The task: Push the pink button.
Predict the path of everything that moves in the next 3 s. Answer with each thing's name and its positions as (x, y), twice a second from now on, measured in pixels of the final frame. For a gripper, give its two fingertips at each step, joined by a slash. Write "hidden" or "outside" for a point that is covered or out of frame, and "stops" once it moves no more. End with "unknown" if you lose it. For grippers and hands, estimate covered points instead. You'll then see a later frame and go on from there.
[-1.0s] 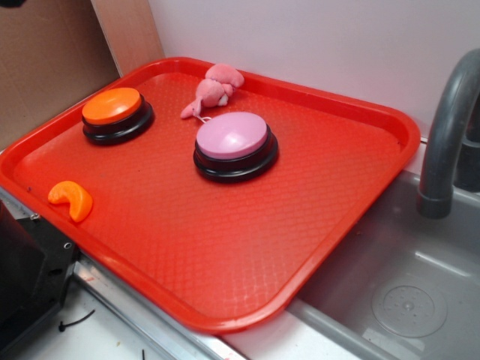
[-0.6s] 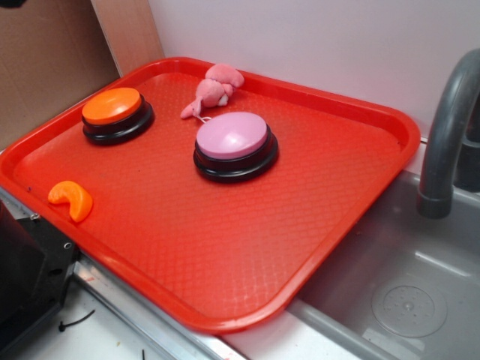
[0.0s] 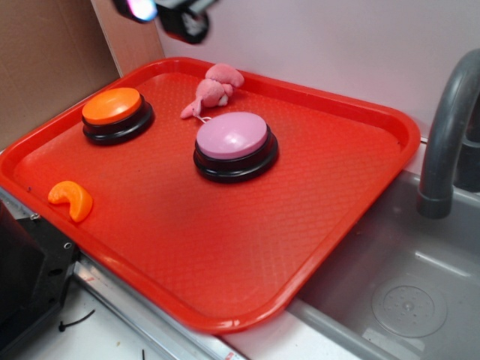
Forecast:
robot's right gripper: (163, 31)/(204, 45) (231, 88)/(266, 113) (212, 113)/(244, 138) (212, 114)/(245, 139) (199, 90)/(234, 112) (188, 69)/(224, 90) (182, 56)/(219, 76)

